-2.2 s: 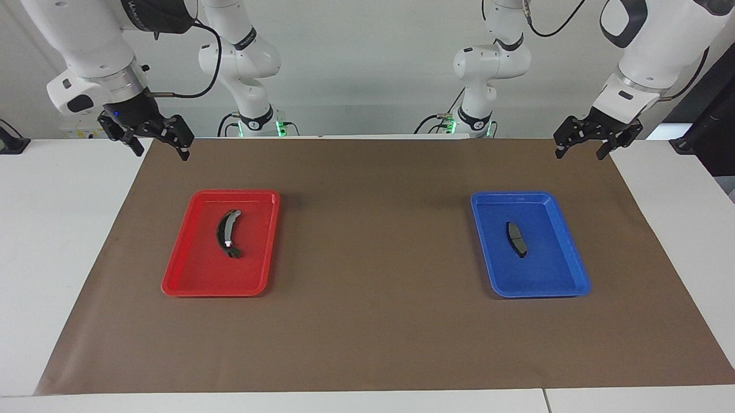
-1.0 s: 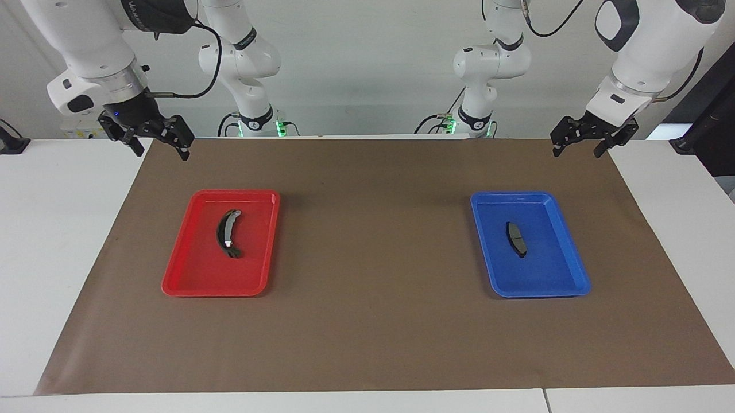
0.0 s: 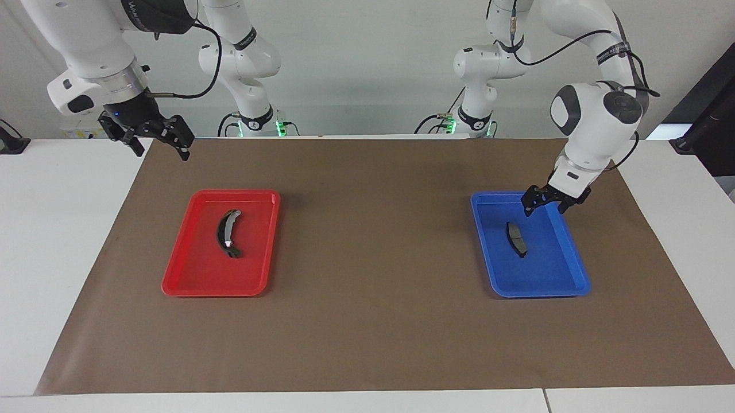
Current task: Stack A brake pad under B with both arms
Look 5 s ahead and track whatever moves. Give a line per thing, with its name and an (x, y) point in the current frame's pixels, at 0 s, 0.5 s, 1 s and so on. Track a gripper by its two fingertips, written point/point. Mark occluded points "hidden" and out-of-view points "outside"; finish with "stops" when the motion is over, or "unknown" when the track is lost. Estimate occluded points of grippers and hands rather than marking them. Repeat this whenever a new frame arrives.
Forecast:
small flat dark brake pad: (517, 239) (517, 239) (517, 239) (517, 239) (517, 239) (501, 240) (446, 236) (401, 235) (388, 239) stops
robot's left gripper: (530, 213)/(561, 210) (507, 232)/(535, 228) (504, 235)/(531, 231) (504, 236)/(529, 233) (509, 232)/(521, 231) (498, 233)/(512, 234) (441, 228)/(454, 230) (392, 231)/(404, 231) (379, 234)/(391, 234) (374, 235)/(399, 234) (428, 226)/(461, 225)
robot's right gripper: (141, 153)/(184, 157) (141, 153)/(184, 157) (141, 153)/(184, 157) (142, 153)/(185, 157) (143, 153)/(185, 158) (142, 155)/(184, 160) (160, 192)/(197, 194) (196, 224)/(228, 223) (207, 232)/(238, 230) (208, 234)/(238, 232) (213, 234)/(238, 232)

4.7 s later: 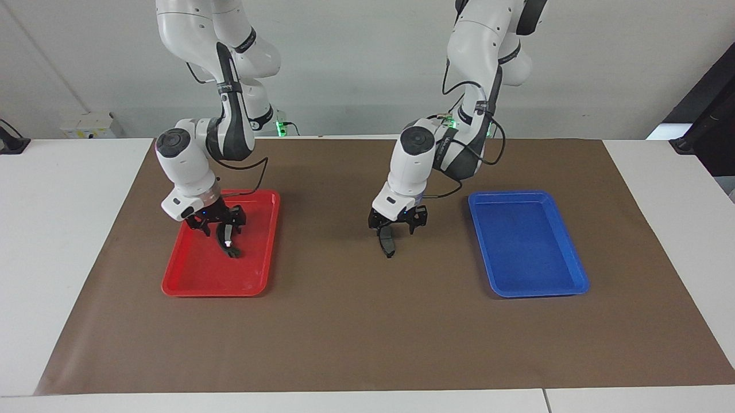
curved black and grey brake pad: (229, 233) (227, 233) (228, 232) (248, 228) (303, 225) (358, 230) (380, 236) (382, 238) stops
robot's left gripper: (380, 234)/(410, 232) (462, 222)/(496, 224) (521, 196)/(555, 198) (542, 161)/(580, 163) (554, 157)/(591, 157) (556, 156)/(593, 157) (560, 155)/(597, 156) stops
robot's right gripper: (209, 234)/(238, 232) (213, 234)/(238, 232) (221, 234)/(235, 233) (225, 225)/(241, 224) (295, 221)/(310, 219) (352, 230)/(366, 230) (368, 237)/(382, 236) (370, 239)/(384, 238) (370, 240)/(384, 239) (368, 240)/(388, 238) (346, 242)/(379, 240)

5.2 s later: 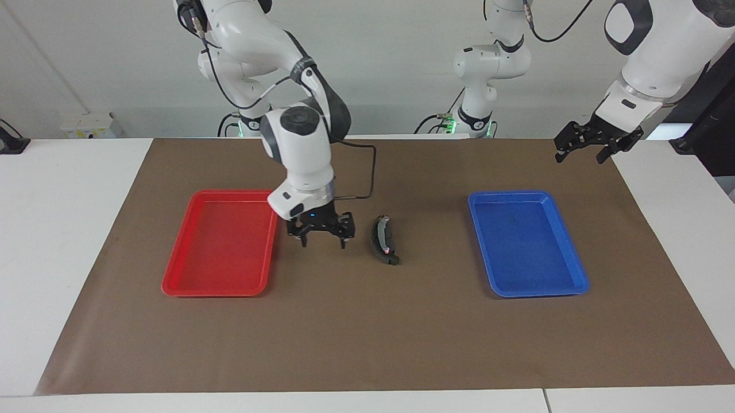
robot's right gripper: (303, 245)/(339, 247) (198, 221)/(237, 227) (160, 162)/(199, 171) (153, 147)/(193, 155) (154, 147)/(194, 155) (156, 139)/(196, 146) stops

